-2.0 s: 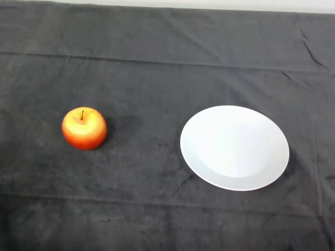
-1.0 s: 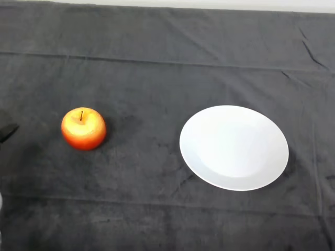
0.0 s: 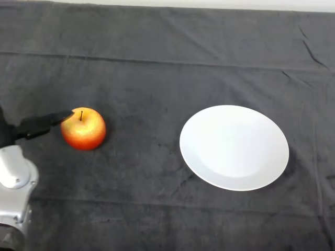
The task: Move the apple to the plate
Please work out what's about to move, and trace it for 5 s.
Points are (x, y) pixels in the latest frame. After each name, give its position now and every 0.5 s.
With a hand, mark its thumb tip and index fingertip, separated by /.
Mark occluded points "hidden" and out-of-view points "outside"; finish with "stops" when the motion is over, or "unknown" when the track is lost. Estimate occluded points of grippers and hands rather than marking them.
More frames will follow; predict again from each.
red and yellow apple: (84, 129) (84, 129) (84, 129) (92, 121) (94, 121) (100, 121) (116, 111) (172, 90) (202, 115) (213, 131) (225, 133)
black robot hand: (73, 112)/(0, 37) (107, 122)/(9, 37) (138, 134)/(59, 44) (140, 146)/(69, 57) (133, 156)/(65, 73) (124, 126)/(115, 96) (138, 120)/(132, 95) (192, 106)/(194, 76) (222, 133)/(228, 105) (232, 151)/(239, 124) (241, 174)/(247, 90)

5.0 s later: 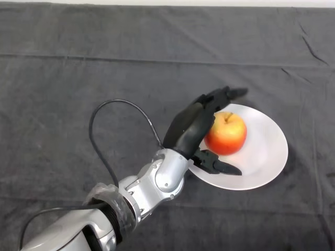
black robot hand: (241, 174)/(247, 90) (225, 168)/(218, 58) (180, 138)/(157, 15) (147, 136)/(99, 12) (97, 130)/(4, 8) (54, 119)/(0, 26) (13, 111)/(0, 47) outside outside outside outside

